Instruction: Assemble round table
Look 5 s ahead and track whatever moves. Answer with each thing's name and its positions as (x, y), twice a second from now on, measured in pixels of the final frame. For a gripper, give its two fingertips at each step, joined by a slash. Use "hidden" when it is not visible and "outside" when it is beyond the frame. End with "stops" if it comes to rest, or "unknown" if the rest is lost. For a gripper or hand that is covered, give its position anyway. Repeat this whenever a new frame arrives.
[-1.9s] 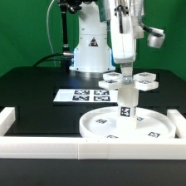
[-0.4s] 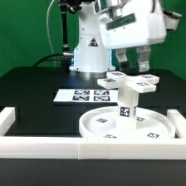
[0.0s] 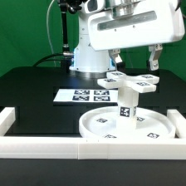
gripper: (123, 71)/(150, 69) (116, 69)/(150, 67) (117, 69)/(148, 66) (125, 72)/(143, 67) (129, 76)/(136, 69) (127, 82)/(133, 75) (127, 83)/(132, 77) (126, 82)/(131, 77) (121, 82)/(136, 78) (119, 80)/(140, 80) (119, 79)/(140, 80)

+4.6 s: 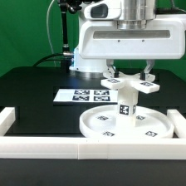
gripper: (119, 80)/(140, 80) (119, 80)/(140, 81) (123, 79)/(136, 82) (127, 79)/(133, 82) (129, 80)/(129, 82) (135, 80)/(124, 82) (136, 66)/(122, 69) (134, 71)/(129, 73) (131, 71)/(143, 71) (124, 70)/(150, 69) (125, 70)/(157, 68)

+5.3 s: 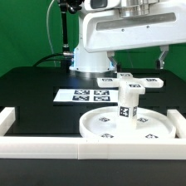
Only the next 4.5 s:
gripper: (121, 72)/(155, 69) (120, 76)/(149, 72) (125, 78)/(146, 72) (121, 82)/(141, 75) (117, 85)/(136, 79) (119, 84)/(134, 80) (118, 83)/(139, 81) (120, 82)/(141, 82) (122, 81)/(140, 84) (127, 80)/(136, 84)

